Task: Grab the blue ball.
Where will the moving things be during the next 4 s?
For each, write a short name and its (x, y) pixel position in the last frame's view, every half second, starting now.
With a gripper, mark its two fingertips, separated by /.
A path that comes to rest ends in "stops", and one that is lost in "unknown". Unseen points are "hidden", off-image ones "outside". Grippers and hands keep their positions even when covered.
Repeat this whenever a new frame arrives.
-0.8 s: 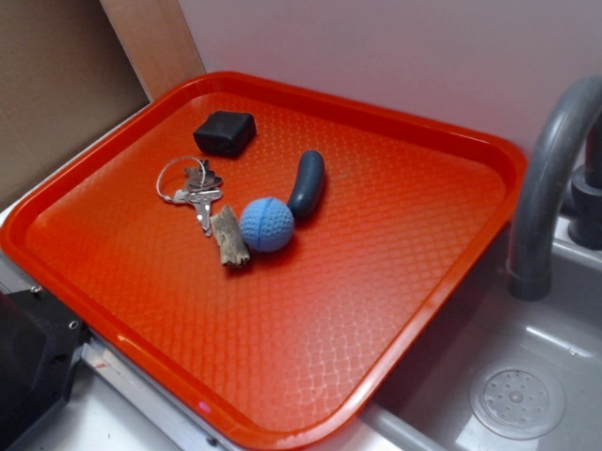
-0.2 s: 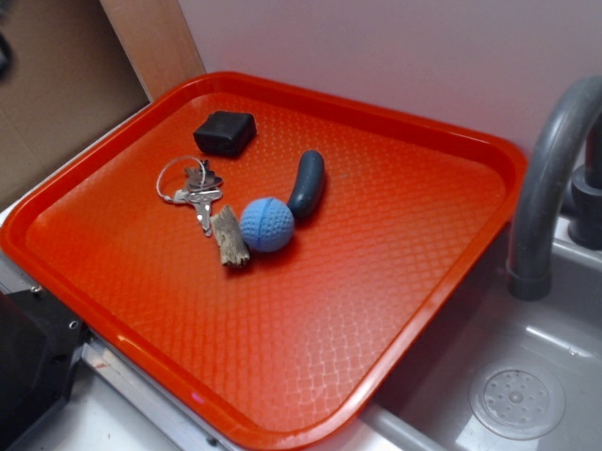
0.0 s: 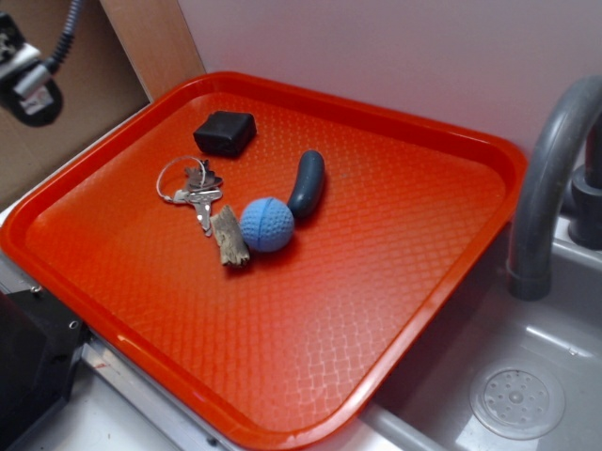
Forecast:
blue ball: (267, 225) (267, 225) (267, 225) (267, 225) (269, 223) (265, 216) (184, 135) (132, 59) (114, 15)
robot's right gripper: (8, 73)/(47, 102) (16, 72)/(55, 102) (206, 142)/(243, 188) (246, 181)/(277, 225) (281, 215)/(317, 261) (275, 200)/(304, 228) (194, 128)/(224, 147) (121, 23)/(158, 33) (115, 3)/(151, 11)

